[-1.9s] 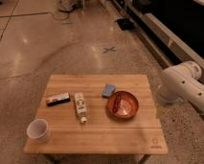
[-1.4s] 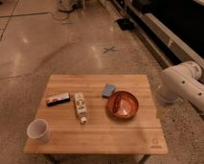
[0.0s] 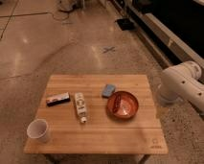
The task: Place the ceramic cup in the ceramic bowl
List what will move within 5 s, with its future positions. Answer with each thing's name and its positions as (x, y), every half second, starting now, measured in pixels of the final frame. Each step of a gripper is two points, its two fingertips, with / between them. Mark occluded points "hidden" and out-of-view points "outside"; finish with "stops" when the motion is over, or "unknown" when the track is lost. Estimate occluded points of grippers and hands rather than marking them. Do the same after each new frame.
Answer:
robot's right gripper: (156, 116)/(152, 97) (155, 115)/(150, 97) (141, 112)/(134, 94) (121, 115)/(110, 98) (99, 126)/(82, 112) (80, 138)/(60, 128) (69, 142)/(47, 134) (69, 142)/(48, 134) (70, 136)/(51, 128) (61, 131)/(41, 124) (54, 134)/(32, 129)

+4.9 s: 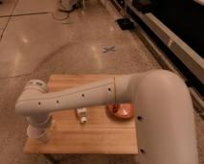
white cup: (39, 131) (39, 131) (39, 131) (40, 127) (46, 122) (65, 111) (85, 100) (105, 94) (119, 95) (127, 95) (128, 98)
robot's right gripper: (54, 133)/(33, 128) (54, 134)/(34, 129) (53, 135)/(36, 131) (46, 134)/(43, 133) (49, 124)/(47, 123) (65, 109)/(63, 108) (88, 99)/(87, 98) (106, 96)/(105, 95) (123, 97)/(121, 96) (130, 101)/(123, 91) (132, 105)/(120, 88)

